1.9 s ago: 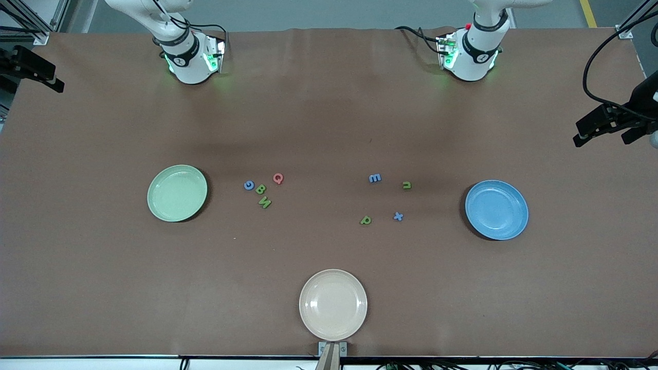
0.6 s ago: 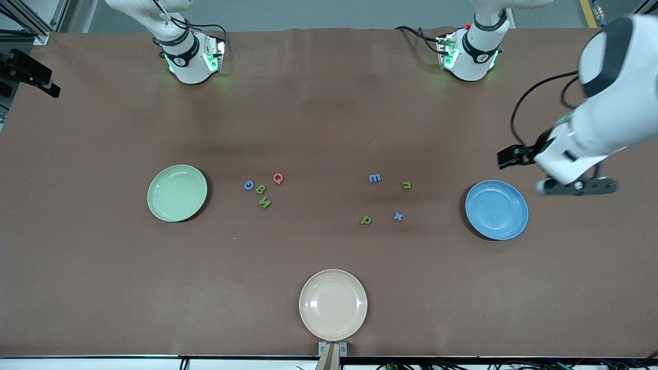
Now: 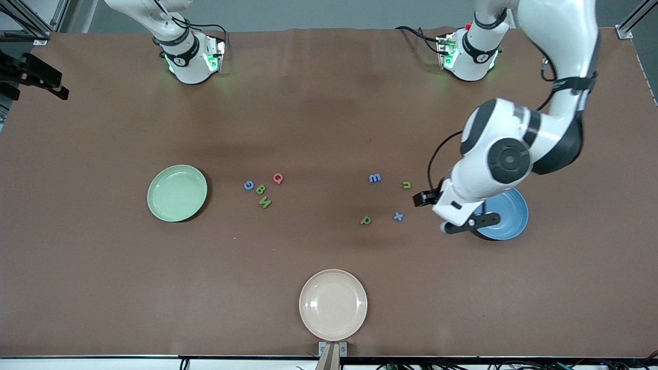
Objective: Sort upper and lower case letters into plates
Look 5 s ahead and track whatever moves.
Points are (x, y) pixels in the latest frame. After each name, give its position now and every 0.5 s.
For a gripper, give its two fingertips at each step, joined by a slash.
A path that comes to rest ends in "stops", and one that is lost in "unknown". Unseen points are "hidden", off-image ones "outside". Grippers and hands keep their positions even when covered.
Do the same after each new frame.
robot's left gripper: (422, 203)/(454, 196) (392, 216)/(420, 209) (387, 221)/(413, 213) (385, 220)/(409, 214) (388, 217)/(407, 212) (389, 217)/(406, 213) (391, 218)/(405, 214) (394, 218)/(403, 215) (406, 221)/(415, 218) (457, 208)/(467, 207) (494, 206)/(504, 206)
robot's right gripper: (21, 97)/(67, 96) (70, 150)/(108, 149) (142, 173)/(175, 181) (184, 179)/(210, 195) (215, 164)/(237, 185) (209, 131)/(230, 157) (211, 141)/(230, 167) (219, 182)/(236, 207) (232, 196)/(250, 219) (243, 200)/(262, 219) (244, 197)/(263, 214)

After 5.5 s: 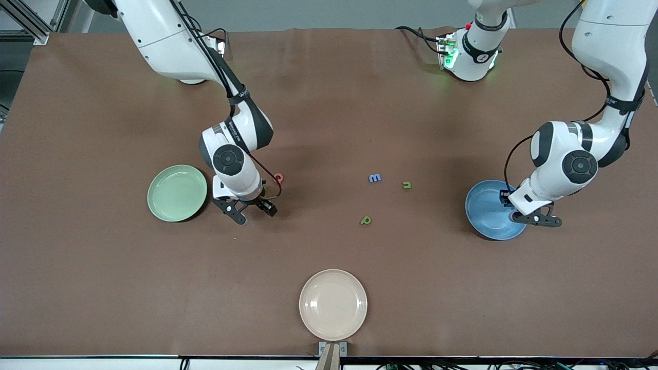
robot's left gripper: (506, 205)/(516, 206) (501, 207)/(511, 208) (484, 211)/(509, 215) (434, 215)/(464, 216) (390, 215)/(418, 224) (370, 208)/(393, 224) (363, 207)/(381, 221) (357, 211)/(373, 224) (358, 214)/(370, 224) (359, 216)/(367, 222) (361, 218)/(367, 223)
robot's right gripper: (251, 197)/(270, 212) (257, 201)/(268, 210) (258, 200)/(269, 209) (262, 201)/(269, 207) (231, 201)/(239, 207) (177, 193)/(185, 197) (183, 181)/(190, 185) (170, 180)/(185, 188) (200, 182)/(220, 199) (245, 182)/(260, 200) (253, 184)/(265, 199)

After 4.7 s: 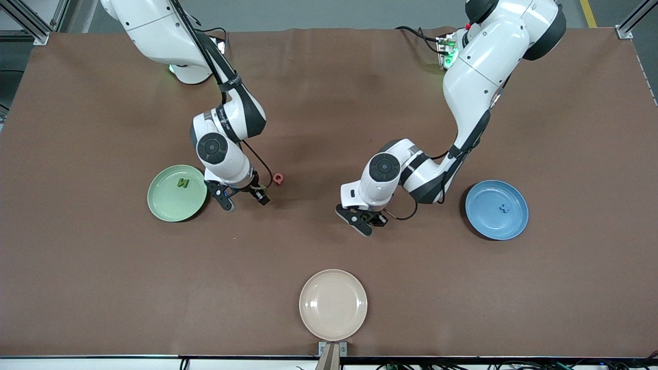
robot's left gripper: (360, 217)/(366, 222) (364, 220)/(371, 225) (404, 219)/(413, 223) (455, 208)/(464, 211) (488, 205)/(496, 207) (499, 202)/(508, 205) (494, 199)/(502, 202) (493, 200)/(504, 204) (462, 200)/(490, 210) (417, 200)/(444, 197) (394, 192)/(420, 189)
robot's right gripper: (252, 183)/(265, 199) (253, 184)/(265, 198) (256, 184)/(268, 197) (259, 187)/(267, 197) (259, 189)/(265, 197) (253, 190)/(258, 196) (212, 192)/(218, 197) (184, 189)/(190, 193) (183, 184)/(195, 191) (195, 180)/(214, 196) (229, 178)/(246, 195)

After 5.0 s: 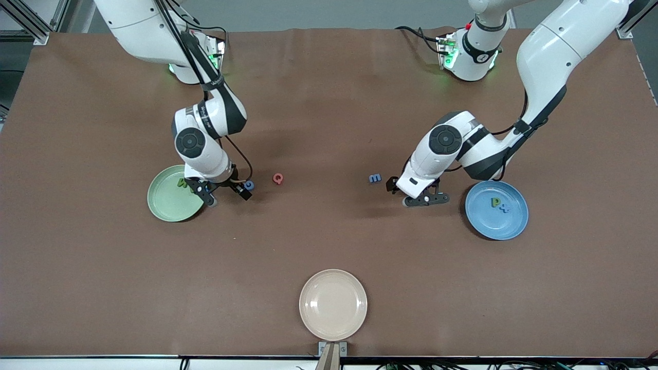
blue letter G: (249, 185) (249, 185) (249, 185) hidden hidden hidden hidden hidden hidden (170, 190) (170, 190)
robot's left gripper: (394, 192)/(420, 189) (393, 186)/(417, 183) (398, 186)/(421, 183) (400, 186)/(414, 184) (403, 186)/(410, 185) (425, 201)/(433, 200) (472, 211)/(480, 211) (489, 216)/(497, 217) (491, 218)/(499, 219) (481, 214)/(504, 217) (438, 198)/(467, 197)
robot's right gripper: (229, 178)/(246, 195) (239, 180)/(253, 192) (244, 183)/(250, 189) (230, 182)/(236, 188) (169, 188)/(177, 192) (160, 190)/(168, 194) (157, 185)/(173, 193) (187, 178)/(208, 193) (241, 168)/(262, 182) (264, 172)/(286, 183) (268, 173)/(288, 183)

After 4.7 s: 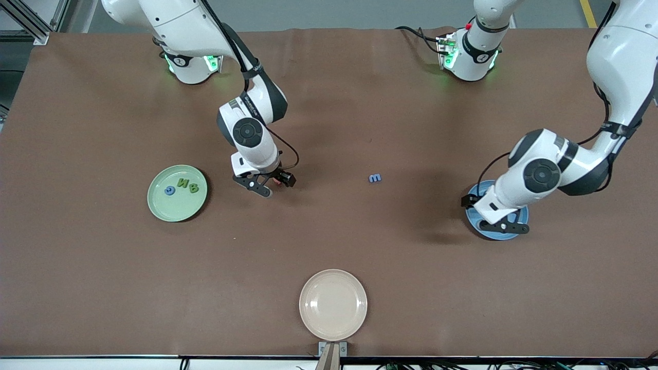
red letter Q: (278, 178) (278, 178) (278, 178) hidden hidden hidden hidden (177, 197) stops
robot's left gripper: (467, 207)/(497, 209) (405, 187)/(433, 183) (370, 178)/(397, 173) (361, 178)/(386, 173) (362, 178)/(386, 173) (361, 179)/(385, 174) (363, 180)/(380, 176) (364, 180)/(378, 178) stops
robot's right gripper: (266, 173)/(288, 183) (269, 174)/(287, 183) (272, 174)/(285, 182) (273, 177)/(281, 181) (239, 186)/(248, 191) (179, 194)/(189, 197) (165, 195)/(175, 198) (169, 196)/(180, 199) (151, 200)/(177, 206) (106, 196)/(136, 198) (57, 166)/(93, 169)

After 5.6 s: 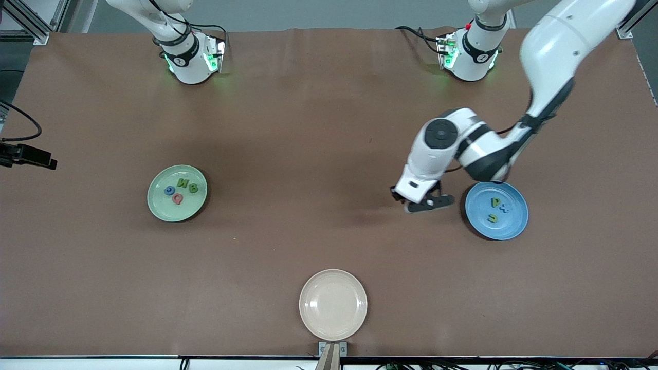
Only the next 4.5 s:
robot's left gripper: (404, 202)/(416, 199) (465, 204)/(477, 202) (487, 204)/(499, 202) (481, 206)/(490, 199) (482, 208)/(490, 201) (481, 213)/(497, 200) (481, 222)/(500, 206) (482, 224)/(502, 208) (491, 218)/(515, 207) (532, 204)/(562, 197)
robot's right gripper: (13, 164)/(54, 166) (20, 161)/(60, 162) (40, 163)/(81, 161) (29, 164)/(71, 163) (27, 146)/(68, 145) (17, 125)/(59, 124) (2, 107)/(48, 107) (2, 107)/(48, 107) (5, 107)/(50, 106) (8, 106)/(52, 105)

